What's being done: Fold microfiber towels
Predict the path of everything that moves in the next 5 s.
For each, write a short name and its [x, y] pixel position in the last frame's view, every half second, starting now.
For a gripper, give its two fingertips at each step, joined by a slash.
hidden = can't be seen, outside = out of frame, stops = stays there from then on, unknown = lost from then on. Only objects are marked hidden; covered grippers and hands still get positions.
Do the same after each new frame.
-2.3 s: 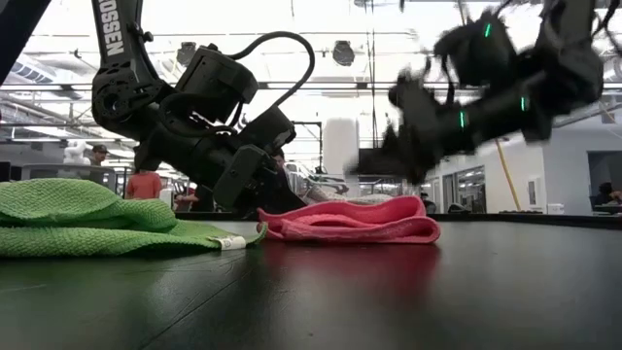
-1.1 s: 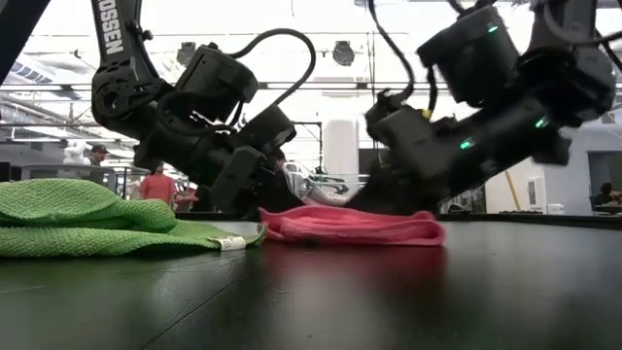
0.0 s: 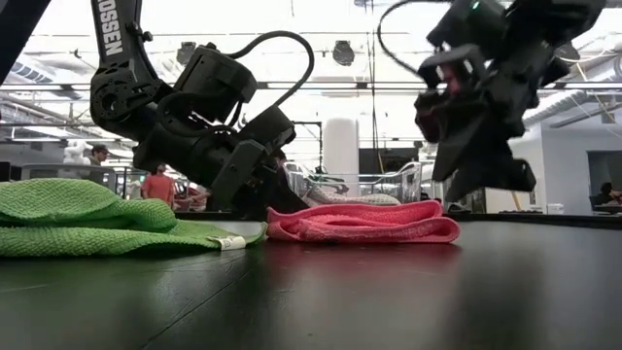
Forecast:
pink microfiber towel: [363, 224] [362, 224] [362, 224] [357, 223] [352, 223] [349, 223] [349, 223] [350, 223] [350, 207] [350, 167] [350, 127]
robot's left gripper: [326, 232]/[326, 231] [327, 230]/[327, 230] [328, 229]/[328, 228] [328, 138]/[329, 137] [241, 190]/[249, 182] [240, 206]/[259, 188] [257, 233]/[279, 210] [264, 229]/[276, 214] [274, 218]/[274, 217] [306, 184]/[306, 184] [344, 97]/[344, 97]
robot's right gripper: [437, 179]/[448, 196] [400, 205]/[423, 234] [401, 226]/[420, 245] [410, 240]/[411, 240] [384, 219]/[390, 228] [381, 214]/[386, 224] [379, 212]/[385, 222] [378, 212]/[385, 222] [379, 213]/[384, 220] [365, 181]/[365, 181] [363, 98]/[363, 98]

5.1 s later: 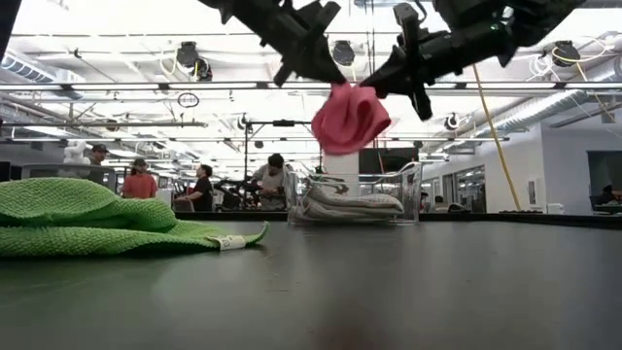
pink microfiber towel: [350, 119] [352, 120] [347, 159] [350, 170] [352, 180] [354, 187] stops
robot's left gripper: [344, 82]/[344, 82] [325, 94]/[325, 94] [333, 123]/[333, 123] [327, 145]/[327, 145] [321, 159]/[326, 158] [312, 146]/[323, 143] [310, 143]/[321, 138] [309, 141]/[320, 136] [331, 71]/[331, 71] [351, 135]/[351, 135] [343, 173]/[343, 173]
robot's right gripper: [362, 87]/[362, 87] [366, 88]/[366, 88] [357, 136]/[357, 136] [376, 164]/[376, 164] [377, 166]/[381, 169] [383, 153]/[390, 158] [376, 159]/[383, 165] [379, 157]/[384, 162] [412, 29]/[412, 29] outside outside

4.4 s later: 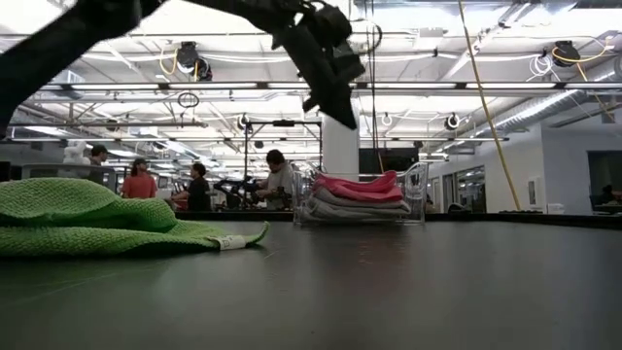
robot's left gripper: [356, 123]/[356, 123] [345, 166]/[345, 166] [328, 204]/[328, 204] [325, 117]/[325, 117] [253, 32]/[253, 32] [237, 15]/[238, 15] stops
robot's right gripper: outside outside outside [386, 78]/[386, 78] [384, 169]/[384, 169] [349, 156]/[349, 156] [375, 182]/[375, 182] [388, 201]/[388, 201] [351, 169]/[351, 169] [346, 206]/[346, 206] [334, 169]/[334, 169]

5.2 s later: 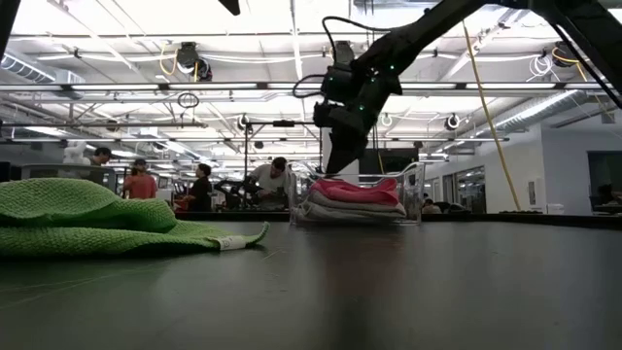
robot's left gripper: [238, 16]/[238, 15] [238, 16]/[238, 16] [237, 16]/[238, 16] [237, 16]/[237, 16] [235, 20]/[235, 20] [235, 20]/[235, 20] [235, 20]/[235, 20] [239, 31]/[240, 31] [194, 77]/[195, 77] [147, 43]/[148, 42] [100, 117]/[97, 100]
robot's right gripper: [328, 174]/[328, 174] [320, 185]/[320, 185] [341, 157]/[341, 157] [377, 194]/[377, 194] [369, 185]/[369, 185] [375, 184]/[375, 184] [370, 175]/[370, 175] [382, 50]/[382, 50] [390, 49]/[390, 49] [371, 38]/[371, 38] [398, 14]/[398, 14]

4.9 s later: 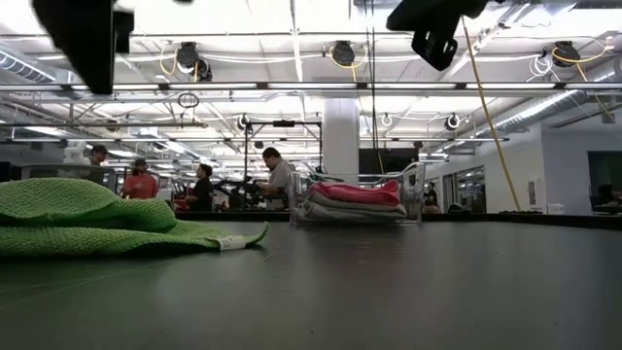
green microfiber towel: [102, 224] [102, 228] [102, 217] [116, 188] [152, 172] [158, 166] [157, 163] [156, 159] stops
robot's left gripper: [105, 87]/[103, 77] [20, 226]/[28, 212] [45, 203]/[47, 200] [192, 58]/[192, 57] [226, 13]/[226, 13] [193, 21]/[194, 21] outside outside stops
robot's right gripper: [387, 23]/[387, 23] [423, 15]/[423, 15] [417, 18]/[417, 18] [417, 19]/[417, 19] [374, 57]/[374, 57] [348, 171]/[346, 183] [296, 212]/[301, 235] [252, 143]/[257, 171] [288, 133]/[286, 160] [269, 161]/[271, 186] [253, 198]/[256, 223]

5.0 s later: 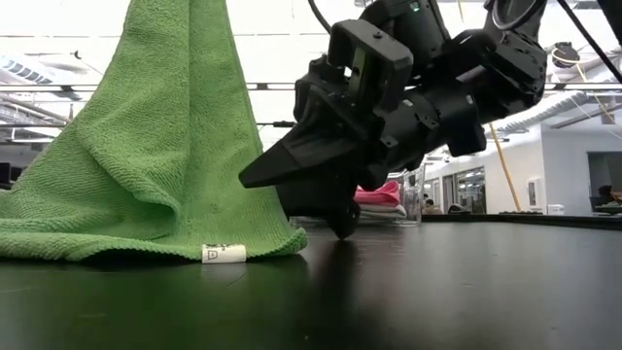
green microfiber towel: [158, 157] [227, 156] [414, 83] [374, 115] [395, 105] [395, 78] [396, 110] [391, 188] [412, 234] [428, 247] [428, 248]
robot's left gripper: outside outside outside outside outside outside outside [191, 36]/[191, 36] [244, 165]/[245, 165] [264, 173]/[272, 178] [308, 173]/[312, 176]
robot's right gripper: [253, 198]/[256, 223] [331, 226]/[331, 226] outside outside outside outside outside [620, 75]/[620, 75] [576, 199]/[576, 199] [555, 209]/[550, 210] [600, 221]/[594, 221]

